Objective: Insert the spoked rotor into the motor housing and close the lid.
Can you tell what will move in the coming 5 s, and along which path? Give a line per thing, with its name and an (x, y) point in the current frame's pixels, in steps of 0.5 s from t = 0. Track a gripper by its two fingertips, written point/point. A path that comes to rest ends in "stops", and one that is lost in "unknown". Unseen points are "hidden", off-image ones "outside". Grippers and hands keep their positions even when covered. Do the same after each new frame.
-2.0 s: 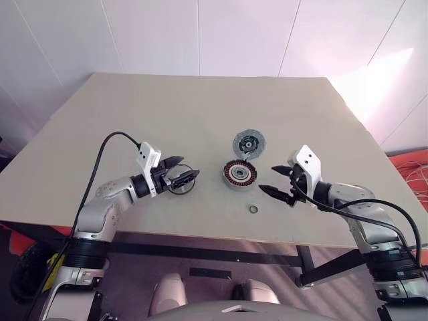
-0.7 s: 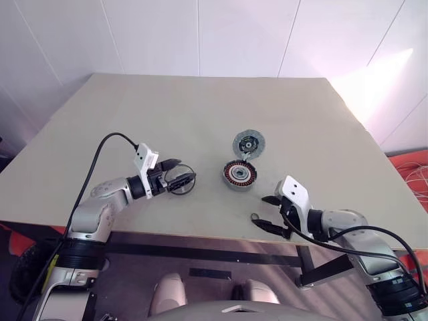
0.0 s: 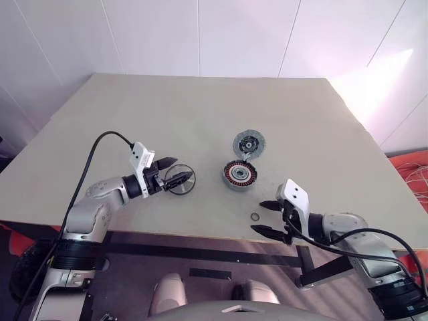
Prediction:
small metal ring: (255, 217) (257, 198) (260, 175) (241, 162) (238, 167) (239, 169) stops
right gripper: (259, 204)/(250, 226) (260, 189)/(253, 203) (261, 171)/(257, 177) (241, 159)/(238, 165) (239, 165)/(235, 170) (240, 167)/(237, 172) (241, 169)/(238, 174) (240, 170)/(237, 174) (239, 169)/(236, 173) (238, 166)/(235, 170) (237, 164)/(234, 168)

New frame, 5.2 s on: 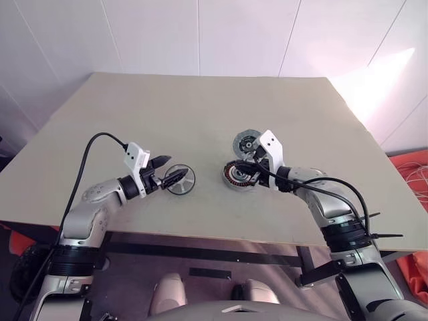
left gripper: (171, 157)/(188, 169) (170, 157)/(187, 169) (169, 156)/(187, 168) (169, 156)/(186, 168) (169, 155)/(185, 167) (167, 156)/(184, 167) (165, 157)/(183, 168) (158, 166)/(176, 171) (158, 175)/(175, 176) (181, 178)/(189, 176) (183, 178)/(187, 176)
right gripper: (237, 162)/(234, 167) (234, 167)/(232, 171) (234, 168)/(232, 172) (234, 169)/(232, 172) (235, 167)/(233, 170) (234, 161)/(232, 164) (232, 156)/(230, 158) (233, 144)/(231, 147) (236, 138)/(234, 141) stops

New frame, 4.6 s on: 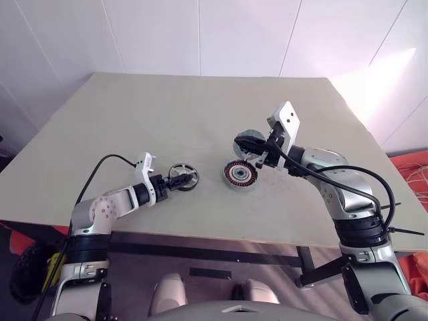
spoked rotor: (183, 177) (185, 177) (192, 168) (205, 149) (222, 157) (239, 165) (250, 171) (250, 174) (249, 176) stops
motor housing with copper coils: (239, 175) (239, 175) (241, 176) (243, 176) (245, 177) (247, 178) (250, 179) (250, 179) (249, 178) stops
round grey motor lid: (249, 144) (249, 144) (251, 145) (252, 145) (255, 146) stops
left gripper: (187, 178)/(193, 176) (183, 179)/(186, 177) (189, 169)/(192, 167) (200, 149)/(203, 147) (216, 156)/(220, 154) (233, 164)/(236, 161) (242, 167)/(245, 164) (234, 165)/(238, 158) (213, 157)/(217, 150) (195, 144)/(199, 140) (194, 137)/(198, 134)
right gripper: (236, 137)/(234, 140) (236, 137)/(234, 140) (244, 139)/(242, 142) (258, 146)/(256, 149) (270, 155)/(268, 158) (282, 163)/(280, 166) (289, 167)/(286, 170) (288, 165)/(286, 168) (268, 163)/(265, 166) (246, 164)/(244, 167) (245, 161)/(243, 163)

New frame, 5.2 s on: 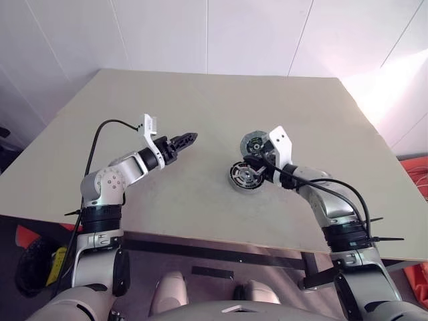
spoked rotor: (246, 175) (245, 175) (245, 175) (245, 173) (243, 172) (241, 171) (239, 171) (239, 173) (238, 174) (237, 175) (223, 173)
motor housing with copper coils: (246, 178) (245, 177) (245, 177) (245, 176) (243, 175) (241, 175) (239, 174) (239, 176) (238, 177) (237, 178) (223, 177)
round grey motor lid: (257, 146) (256, 146) (256, 146) (256, 144) (254, 144) (251, 143) (249, 142) (239, 141) (246, 146) (253, 151) (254, 169)
left gripper: (194, 137)/(198, 134) (185, 132)/(191, 131) (186, 137)/(197, 138) (185, 145)/(197, 150) (184, 148)/(197, 153) (187, 150)/(199, 154) (189, 151)/(202, 155) (190, 150)/(202, 154) (185, 152)/(198, 156) (180, 153)/(193, 157) (176, 155)/(189, 159)
right gripper: (245, 156)/(243, 159) (248, 156)/(245, 160) (243, 161)/(253, 178) (247, 162)/(256, 195) (251, 169)/(263, 202) (250, 171)/(266, 200) (247, 170)/(267, 197) (251, 149)/(273, 189) (244, 158)/(259, 190) (237, 167)/(245, 191) (214, 173)/(214, 182)

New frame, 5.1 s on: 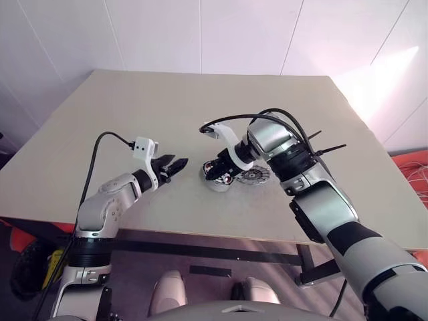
round grey motor lid: (253, 175) (247, 173) (243, 181) (248, 182) (245, 179) (236, 166) (221, 165) (219, 165) (220, 167) (217, 170) (211, 176)
left gripper: (175, 155)/(189, 159) (171, 153)/(184, 156) (177, 157)/(189, 160) (184, 160)/(194, 162) (182, 160)/(193, 161) (179, 160)/(189, 162) (175, 160)/(185, 160) stops
right gripper: (208, 173)/(206, 179) (205, 176)/(203, 181) (192, 153)/(189, 157) (267, 144)/(259, 160) (278, 187)/(275, 190) (237, 169)/(234, 173) (209, 169)/(206, 173) (208, 163)/(205, 166) (219, 150)/(216, 152) (228, 152)/(226, 155) (219, 161)/(217, 163)

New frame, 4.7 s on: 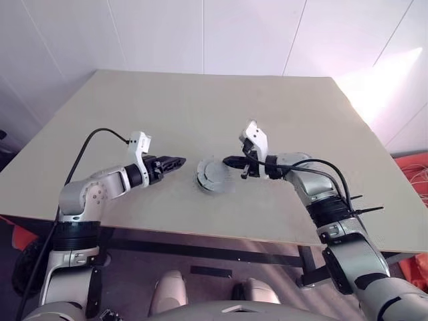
left gripper: (176, 158)/(187, 159) (174, 158)/(184, 159) (173, 161)/(183, 163) (172, 165)/(182, 167) (170, 167)/(180, 169) (169, 166)/(179, 169) (166, 166)/(176, 168) stops
right gripper: (225, 159)/(223, 161) (216, 162)/(214, 165) (213, 159)/(208, 170) (210, 156)/(201, 175) (209, 157)/(197, 178) (209, 158)/(199, 178) (210, 160)/(202, 179) stops

